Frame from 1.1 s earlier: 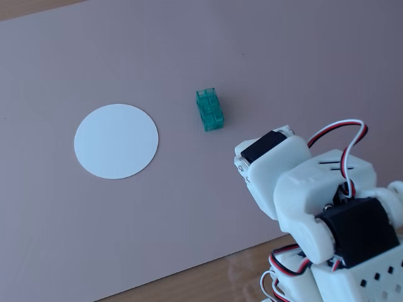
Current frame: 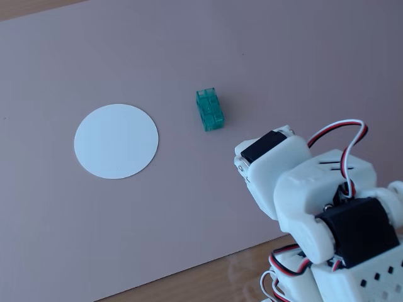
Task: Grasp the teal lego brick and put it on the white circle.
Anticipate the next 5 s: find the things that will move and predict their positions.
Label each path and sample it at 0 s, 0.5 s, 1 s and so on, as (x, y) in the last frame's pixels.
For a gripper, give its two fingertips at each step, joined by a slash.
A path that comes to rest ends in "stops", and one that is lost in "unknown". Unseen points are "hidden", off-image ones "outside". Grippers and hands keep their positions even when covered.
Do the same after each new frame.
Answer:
teal lego brick: (210, 109) (210, 109) (210, 109) (210, 109) (210, 109) (210, 109) (210, 109) (224, 108) (200, 68) (148, 44) (115, 110)
gripper: (243, 157)/(243, 156) (243, 157)/(243, 156) (250, 150)/(250, 150) (244, 95)/(244, 95) (237, 78)/(237, 78) (222, 91)/(183, 90) (227, 109)/(189, 111) (232, 116)/(221, 117) (219, 86)/(207, 83) (154, 52)/(144, 43) (119, 116)/(110, 108)

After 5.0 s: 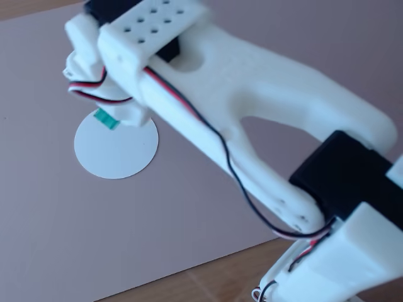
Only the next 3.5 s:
teal lego brick: (115, 110) (120, 137) stops
gripper: (119, 116)/(110, 108) (120, 146)/(111, 139) (126, 143)/(92, 122) (136, 39)/(136, 38) (249, 34)/(249, 34) (261, 103)/(261, 103) (255, 138)/(255, 138) (252, 156)/(252, 156)

